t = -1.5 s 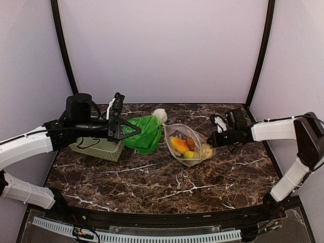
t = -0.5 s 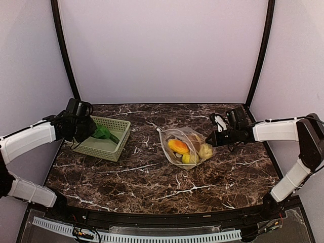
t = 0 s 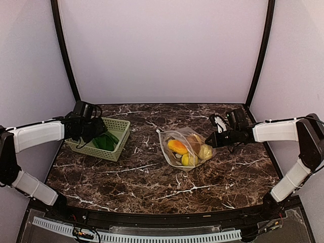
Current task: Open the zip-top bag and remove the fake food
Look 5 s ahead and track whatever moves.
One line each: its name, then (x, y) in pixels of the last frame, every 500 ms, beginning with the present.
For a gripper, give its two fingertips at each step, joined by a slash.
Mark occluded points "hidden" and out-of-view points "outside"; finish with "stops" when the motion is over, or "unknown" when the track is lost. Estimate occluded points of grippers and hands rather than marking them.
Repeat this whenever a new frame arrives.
yellow apple: (189, 160) (188, 162) (188, 164) (188, 165) (184, 164) (176, 158) (156, 145) (122, 125) (111, 131) hidden (118, 135)
brown potato: (192, 145) (191, 146) (190, 148) (189, 149) (185, 154) (181, 158) (179, 161) stops
robot's left gripper: (94, 135)/(106, 127) (127, 128)/(138, 131) (167, 150)/(172, 159) (179, 156)/(185, 166) (184, 158)/(191, 172) (178, 162)/(182, 171) (161, 142)/(168, 151) (119, 124)/(128, 125) (107, 133)/(116, 132) (110, 132)/(121, 130) (108, 126)/(120, 124)

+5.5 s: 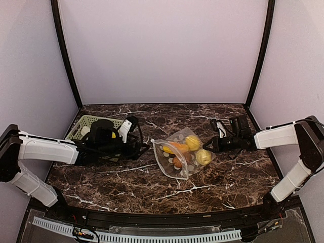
brown potato: (180, 161) (180, 161) (178, 160) (175, 158) (171, 157) (151, 143) (118, 125) (102, 124) hidden (108, 131) (108, 131)
robot's left gripper: (139, 139)/(149, 147) (163, 153)/(170, 163) (176, 150)/(183, 161) (178, 155)/(184, 165) (170, 154)/(176, 163) (146, 147)/(153, 153) (107, 125)/(116, 124) (96, 129)/(105, 125) (98, 131)/(110, 126) (103, 125)/(116, 121) (127, 139)/(139, 146)

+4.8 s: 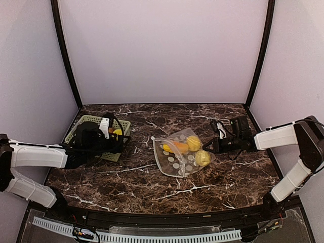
clear dotted zip-top bag: (183, 153) (183, 154) (184, 154) (183, 155) (182, 158) (182, 162) stops
pale yellow cabbage: (202, 158) (203, 159) (203, 159) (198, 162) (191, 166) (187, 170) (184, 171) (167, 166) (135, 142) (106, 127) hidden
orange mango: (176, 147) (176, 147) (176, 148) (177, 150) (177, 154) (177, 154) stops
yellow lemon: (193, 143) (194, 143) (194, 144) (195, 146) (192, 150) (192, 153) stops
robot's left gripper: (117, 135)/(130, 137) (142, 141)/(152, 153) (164, 147)/(167, 158) (167, 151)/(170, 162) (173, 153)/(177, 167) (180, 163)/(182, 179) (183, 166)/(184, 179) (169, 167)/(172, 180) (143, 145)/(151, 155) (103, 127)/(115, 127) (88, 130)/(98, 125)
robot's right gripper: (204, 148)/(204, 148) (204, 148)/(204, 148) (204, 149)/(204, 149) (203, 151)/(203, 151) (197, 156)/(197, 156) (196, 167)/(196, 167) (193, 170)/(193, 170) (198, 163)/(198, 163) (202, 161)/(202, 161) stops

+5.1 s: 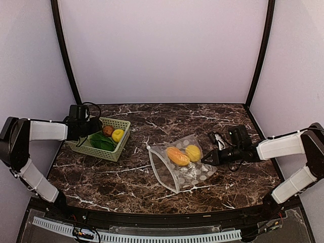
clear dotted zip-top bag: (181, 164) (181, 164) (179, 166) (178, 166) (178, 166) (179, 164) (179, 165) (179, 167) (175, 167) stops
orange mango: (178, 156) (178, 156) (177, 157) (177, 158) (177, 158) (177, 158) (175, 159) (172, 160) (161, 157) (139, 147) (114, 134)
yellow lemon: (193, 153) (193, 154) (193, 156) (193, 157) (193, 157) (192, 158) (189, 162) (186, 167) stops
robot's left gripper: (91, 128)/(101, 123) (91, 126)/(105, 119) (107, 134)/(118, 132) (132, 154)/(140, 156) (144, 162)/(150, 164) (158, 159)/(165, 160) (163, 157)/(173, 158) (169, 160)/(177, 161) (157, 157)/(165, 158) (142, 160)/(150, 161) (109, 135)/(117, 133)
robot's right gripper: (202, 161)/(202, 161) (202, 161)/(202, 161) (198, 165)/(198, 165) (202, 155)/(208, 156) (197, 148)/(204, 150) (194, 152)/(198, 153) (193, 154)/(193, 154) (191, 159)/(191, 159) (196, 160)/(196, 160) (198, 158)/(198, 158) (198, 158)/(199, 158)

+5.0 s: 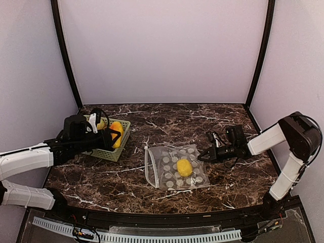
clear dotted zip-top bag: (176, 168) (177, 168) (177, 168) (177, 169) (177, 169) (177, 169) (180, 171) (182, 175) stops
orange mango: (116, 135) (89, 130) (85, 138) (82, 140) hidden (82, 141) hidden hidden hidden hidden hidden
yellow lemon: (184, 168) (185, 168) (185, 168) (185, 168) (185, 169) (185, 169) (188, 172) (191, 176) (192, 180) (189, 185) (168, 175)
robot's left gripper: (111, 135)/(119, 134) (82, 132)/(90, 127) (78, 138)/(88, 130) (80, 133)/(91, 125) (118, 144)/(124, 144) (148, 165)/(153, 166) (172, 169)/(178, 171) (180, 174)/(188, 177) (189, 175)/(196, 178) (191, 178)/(195, 181) (170, 173)/(176, 176)
robot's right gripper: (199, 158)/(199, 158) (199, 159)/(199, 159) (199, 159)/(199, 159) (199, 159)/(199, 159) (199, 159)/(199, 160) (199, 160)/(199, 160) (198, 164)/(198, 164) (196, 168)/(196, 168) (194, 168)/(194, 168) (190, 167)/(191, 167) (200, 162)/(200, 162)

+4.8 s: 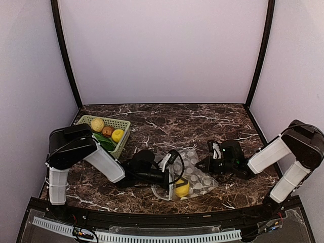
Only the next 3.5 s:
clear dotted zip-top bag: (183, 176) (184, 174) (185, 171) (183, 171) (182, 169) (188, 151) (189, 147) (189, 148)
yellow lemon: (182, 187) (151, 160) (120, 132) (101, 132) (87, 133) (88, 132) stops
robot's left gripper: (182, 179)/(187, 182) (158, 160)/(165, 163) (113, 125)/(122, 124) (84, 128)/(92, 124) (79, 131)/(94, 124) (86, 122)/(103, 118) (98, 121)/(115, 119) (120, 113)/(139, 116)
robot's right gripper: (196, 165)/(197, 165) (205, 163)/(205, 163) (206, 163)/(206, 164) (205, 164)/(205, 164) (203, 160)/(203, 160) (209, 141)/(209, 141) (209, 133)/(217, 135) (212, 114)/(223, 115)

